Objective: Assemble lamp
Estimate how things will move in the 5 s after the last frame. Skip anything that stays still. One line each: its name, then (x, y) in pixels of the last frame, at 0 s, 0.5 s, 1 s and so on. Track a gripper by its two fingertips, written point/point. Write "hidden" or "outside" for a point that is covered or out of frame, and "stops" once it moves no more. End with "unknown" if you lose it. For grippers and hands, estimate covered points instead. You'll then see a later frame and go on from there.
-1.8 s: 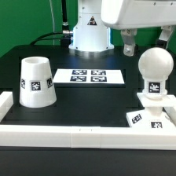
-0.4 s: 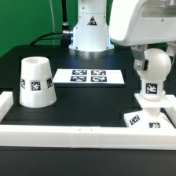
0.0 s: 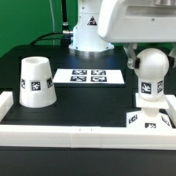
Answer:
white lamp bulb: (152, 73) (151, 73) (154, 73) (155, 73) (157, 73) (161, 74) (158, 74) (156, 73) stops
white lamp base: (150, 117) (149, 117) (153, 117) (154, 117) (155, 118) (156, 118) (152, 116) (150, 116) stops
gripper: (137, 66)/(166, 66) (136, 65)/(169, 68) (139, 64)/(171, 69) (142, 63)/(168, 70) (150, 63)/(166, 71) (159, 64)/(166, 73) (156, 61)/(159, 73) (155, 61)/(159, 75) (148, 59)/(168, 73) (143, 60)/outside (139, 64)/outside

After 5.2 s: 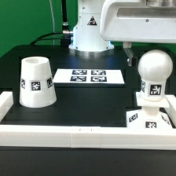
white lamp bulb: (155, 73) (155, 74) (156, 74) (156, 74) (156, 74) (156, 74) (156, 75) (153, 75) (145, 76) stops
white lamp base: (150, 116) (150, 116) (150, 116) (150, 116) (150, 116) (150, 116) (150, 116) (148, 117) (141, 118) (138, 119) (139, 119)
gripper: (138, 65)/outside (142, 66)/outside (141, 68)/(170, 63) (146, 69)/(162, 62) (151, 73)/(151, 63) (161, 78)/(152, 65) (160, 78)/(152, 66) (154, 77)/(151, 67) (137, 76)/(149, 70) (132, 75)/(154, 71) (129, 73)/(158, 73)

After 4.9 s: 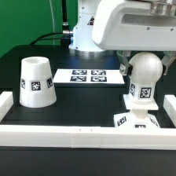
white lamp bulb: (144, 76) (144, 76) (144, 76) (145, 76) (147, 76) (148, 76) (155, 75) (156, 75) (156, 75) (159, 76) (159, 76)
white lamp base: (138, 119) (140, 119) (141, 119) (142, 119) (143, 118) (144, 118) (150, 117) (152, 117) (152, 117) (154, 118) (154, 119)
gripper: (130, 73)/(158, 73) (128, 73)/(161, 75) (129, 71)/(162, 77) (133, 70)/(161, 77) (138, 70)/(159, 78) (145, 71)/(156, 78) (160, 73)/(160, 79) (154, 70)/(165, 81) (150, 70)/(173, 80) (149, 63)/outside (148, 64)/outside

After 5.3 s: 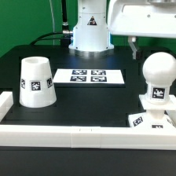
white lamp shade: (37, 83) (37, 83) (37, 83) (37, 83) (37, 83) (37, 83) (37, 83) (37, 83) (42, 81) (50, 78) (88, 60)
gripper: (141, 59)/outside (120, 59)/(157, 60) (101, 61)/(134, 61) (72, 57)/(104, 55) (60, 55)/(92, 52) (41, 54)/(71, 51) (37, 62)/(67, 60) (42, 64)/(61, 62) (50, 64)/(52, 64) (64, 61)/(66, 61) (102, 41)/(104, 40)

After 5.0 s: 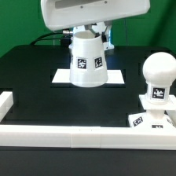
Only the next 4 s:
white lamp shade: (88, 60) (106, 51) (115, 42) (132, 27) (153, 27) (155, 55) (154, 67) (153, 81) (153, 81)
white lamp bulb: (159, 76) (159, 76) (159, 76) (160, 76) (160, 76) (157, 76) (155, 75) stops
white lamp base: (154, 119) (154, 119) (154, 119) (155, 119) (155, 119) (152, 118) (150, 117) stops
gripper: (102, 41)/(104, 40) (125, 26)/(128, 26) (123, 26)/(126, 26) (150, 2)/(152, 1) (173, 3)/(174, 3) (174, 33)/outside (173, 42)/outside (159, 39)/outside (153, 26)/outside

